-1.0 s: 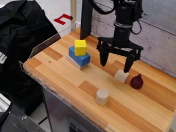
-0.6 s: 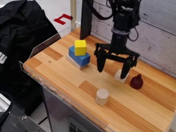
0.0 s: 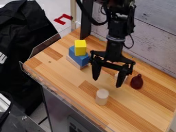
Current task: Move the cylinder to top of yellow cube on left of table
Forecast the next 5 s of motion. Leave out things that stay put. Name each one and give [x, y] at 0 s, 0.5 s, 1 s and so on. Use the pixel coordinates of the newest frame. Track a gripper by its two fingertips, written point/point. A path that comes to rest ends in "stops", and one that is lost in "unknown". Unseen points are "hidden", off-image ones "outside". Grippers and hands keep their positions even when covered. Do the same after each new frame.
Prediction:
wooden cylinder: [102, 97] [102, 97] [102, 97] [104, 90] [114, 58] [104, 37] [87, 31] [83, 32] [82, 36] stops
black robot gripper: [95, 80]/[118, 87] [91, 89]/[114, 96] [91, 94]/[111, 101] [96, 90]/[111, 94] [106, 57]/[122, 60] [96, 38]/[111, 40] [79, 32]/[95, 34] [75, 33]/[90, 35] [74, 38]/[89, 39] stops

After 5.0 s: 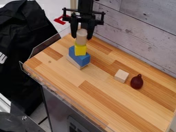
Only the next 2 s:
black robot gripper: [74, 38]/[89, 40] [74, 39]/[89, 40] [71, 39]/[86, 40] [69, 39]/[90, 39] [70, 30]/[93, 31]

